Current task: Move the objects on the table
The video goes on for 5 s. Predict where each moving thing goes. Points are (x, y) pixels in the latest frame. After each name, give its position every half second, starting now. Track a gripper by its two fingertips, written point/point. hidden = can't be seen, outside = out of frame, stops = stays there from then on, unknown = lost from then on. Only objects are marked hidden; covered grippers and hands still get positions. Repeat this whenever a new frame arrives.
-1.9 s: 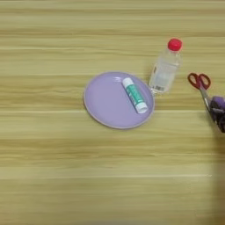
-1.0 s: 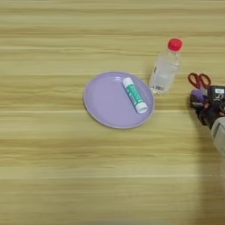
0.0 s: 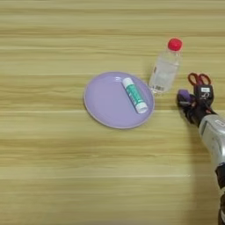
black robot gripper: (178, 94)/(191, 92) (175, 94)/(188, 92) (172, 94)/(191, 91) (169, 95)/(196, 91) (168, 97)/(201, 91) (166, 93)/(202, 87) (159, 87)/(196, 81) (152, 80)/(188, 73) (149, 74)/(184, 67) (148, 69)/(181, 62) (147, 66)/(180, 59)

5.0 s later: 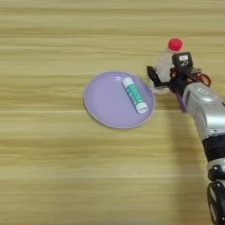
clear bottle with red cap: (166, 68) (165, 67) (164, 67) (165, 62) (158, 56) (142, 60) (126, 70) (119, 76) (117, 80) (115, 84) (115, 83)
black robot gripper: (147, 66)/(180, 59) (149, 66)/(177, 59) (150, 65)/(175, 60) (152, 60)/(175, 55) (144, 54)/(168, 48) (126, 59)/(151, 51) (111, 69)/(136, 61) (105, 76)/(130, 66) (102, 80)/(129, 69) (100, 84)/(128, 71) (98, 88)/(128, 73)

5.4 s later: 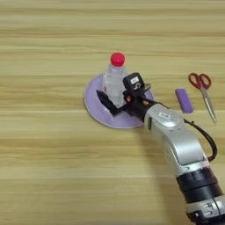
clear bottle with red cap: (115, 82) (115, 82) (115, 82) (115, 81) (115, 81) (115, 81) (115, 81) (115, 81) (113, 80) (111, 77) (110, 74)
green and white glue stick: hidden hidden (135, 96) (135, 96) (135, 96) (135, 96) (135, 96) (135, 96) (135, 94) (134, 93) (133, 91)
purple plate: (119, 100) (119, 100) (119, 100) (119, 100) (119, 100) (119, 100) (119, 100) (119, 100) (117, 99) (115, 97) (113, 95)
black robot gripper: (97, 90)/(129, 74) (102, 92)/(135, 77) (109, 96)/(142, 80) (121, 102)/(153, 87) (126, 107)/(157, 91) (125, 104)/(155, 89) (124, 103)/(154, 88) (124, 102)/(153, 87) (126, 101)/(151, 88) (129, 100)/(147, 91) (132, 99)/(143, 92)

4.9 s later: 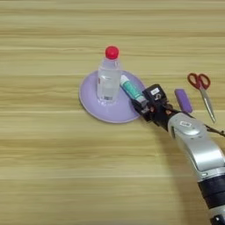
green and white glue stick: (133, 91) (130, 91) (129, 91) (130, 90) (132, 90) (146, 82) (159, 81) (162, 87) stops
purple plate: (113, 96) (114, 94) (115, 94) (115, 94) (117, 95) stops
black robot gripper: (131, 99)/(144, 92) (130, 99)/(141, 93) (128, 100)/(139, 93) (129, 99)/(140, 93) (130, 99)/(142, 92) (144, 91)/(156, 86) (157, 90)/(169, 85) (159, 97)/(171, 92) (158, 94)/(173, 89) (157, 88)/(182, 82) (157, 81)/(190, 76)

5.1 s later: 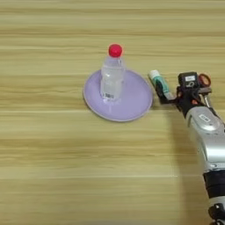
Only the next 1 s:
black robot gripper: (157, 80)/(192, 74) (158, 68)/(194, 66) (160, 58)/(195, 59)

